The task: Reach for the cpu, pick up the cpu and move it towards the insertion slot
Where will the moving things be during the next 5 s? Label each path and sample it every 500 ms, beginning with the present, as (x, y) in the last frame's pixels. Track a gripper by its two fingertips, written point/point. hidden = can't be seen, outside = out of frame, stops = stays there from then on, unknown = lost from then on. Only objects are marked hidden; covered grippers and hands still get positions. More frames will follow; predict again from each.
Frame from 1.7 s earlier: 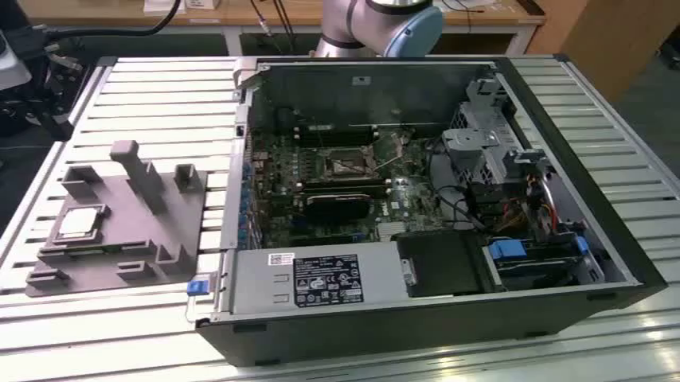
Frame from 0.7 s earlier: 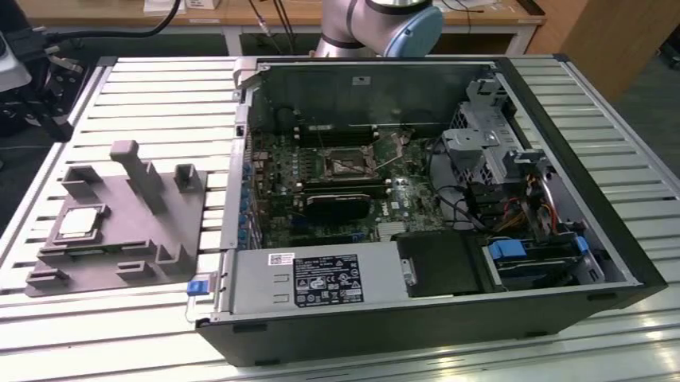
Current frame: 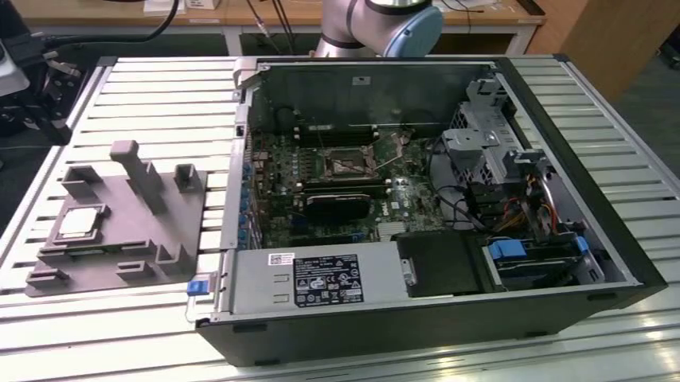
black robot gripper: (59, 144)/(66, 143) (59, 148)/(66, 147) (60, 151)/(66, 150) (60, 153)/(66, 152) (60, 156)/(67, 155) (60, 158)/(67, 157) (61, 161)/(68, 160) (63, 165)/(69, 163) (64, 168)/(70, 167) (64, 172)/(71, 171) (65, 175)/(71, 174)

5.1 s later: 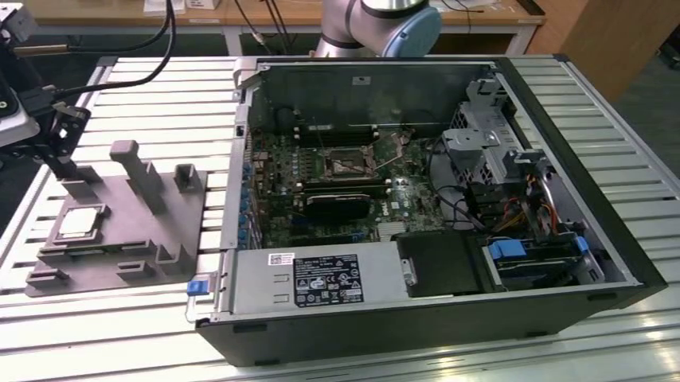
black robot gripper: (65, 176)/(71, 175) (63, 181)/(70, 180) (62, 185)/(69, 184) (62, 189)/(68, 188) (62, 193)/(68, 192) (62, 197)/(69, 196) (63, 201)/(70, 200) (65, 205)/(71, 204) (65, 208)/(72, 207) (66, 212)/(72, 210) (66, 215)/(72, 214)

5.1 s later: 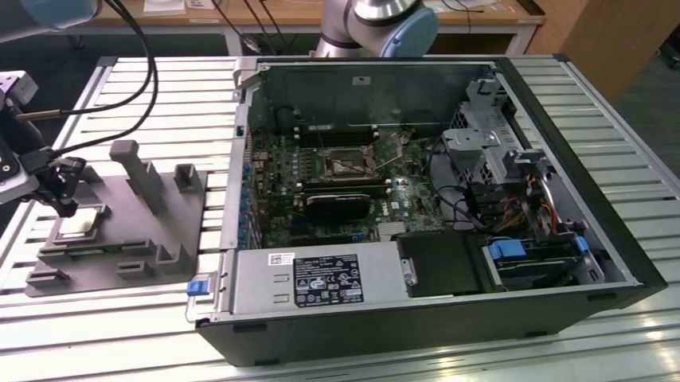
black robot gripper: (66, 215)/(72, 214) (67, 220)/(73, 218) (69, 223)/(75, 222) (69, 225)/(75, 224) (68, 226)/(76, 225) (65, 226)/(79, 224) (60, 227)/(84, 224) (55, 227)/(88, 223) (53, 227)/(91, 222) stops

